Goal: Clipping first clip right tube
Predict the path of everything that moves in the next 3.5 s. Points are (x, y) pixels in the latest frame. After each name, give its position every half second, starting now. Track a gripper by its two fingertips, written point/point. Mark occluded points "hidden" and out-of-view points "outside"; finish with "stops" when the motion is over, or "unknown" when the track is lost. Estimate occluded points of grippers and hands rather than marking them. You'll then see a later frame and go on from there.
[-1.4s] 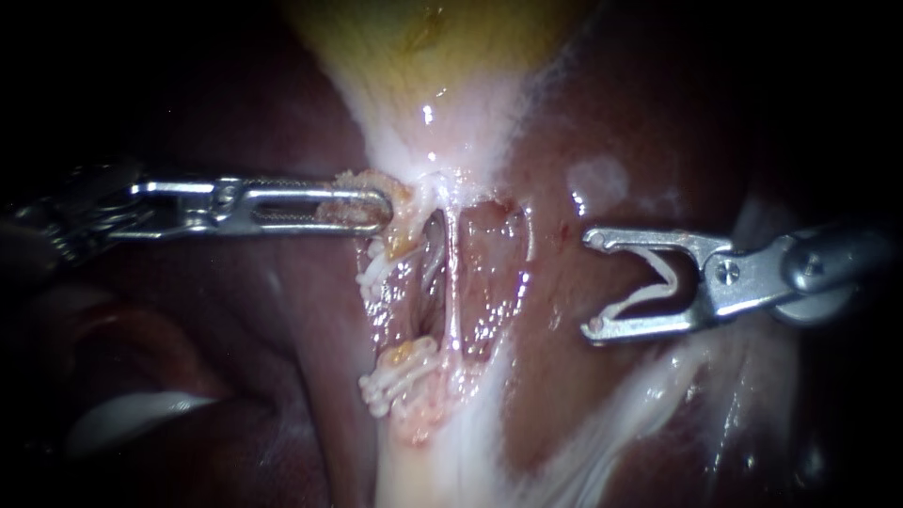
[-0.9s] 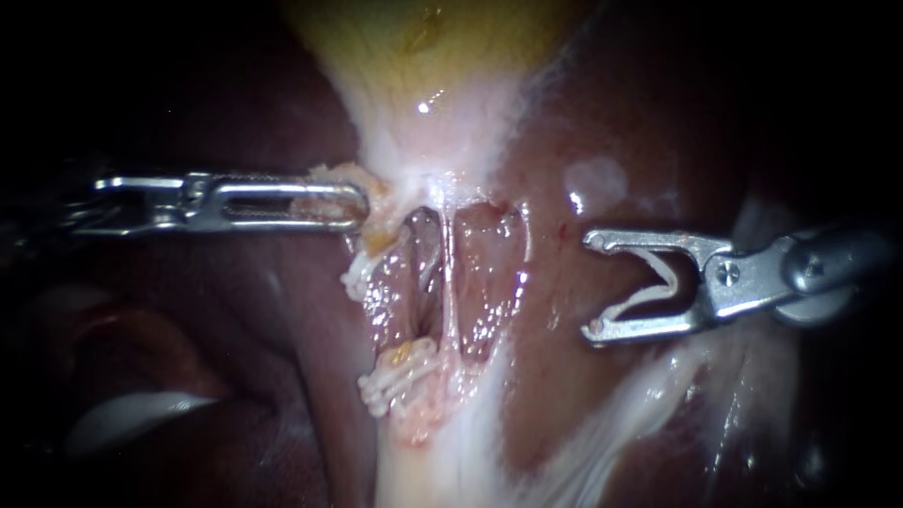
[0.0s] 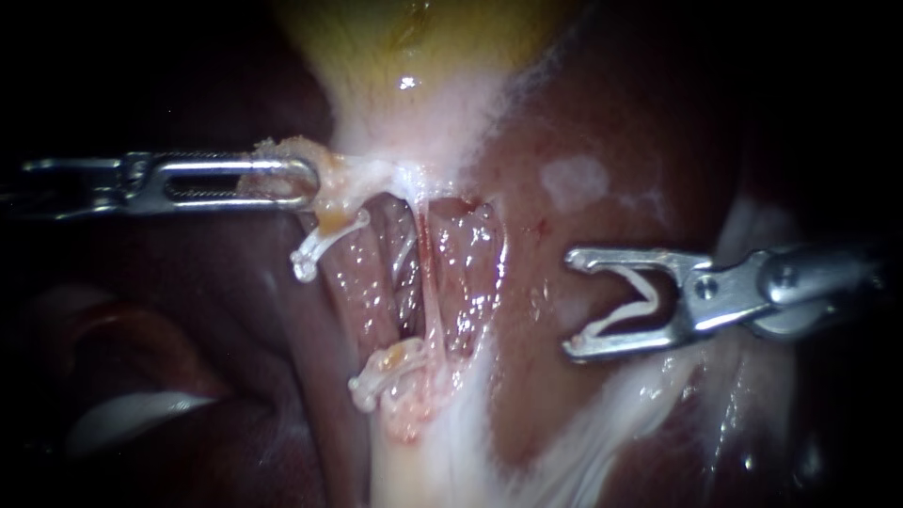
white surgical clip: (621, 302) (537, 317) (485, 314) (461, 314) (446, 320) (445, 345) (434, 356) (437, 359)
right gripper: (567, 258)/(566, 349) (491, 279)/(484, 359) (444, 280)/(434, 352) (428, 283)/(412, 346) (410, 291)/(401, 354) (399, 323)/(396, 384) (386, 348)/(387, 374) (393, 356)/(392, 376)

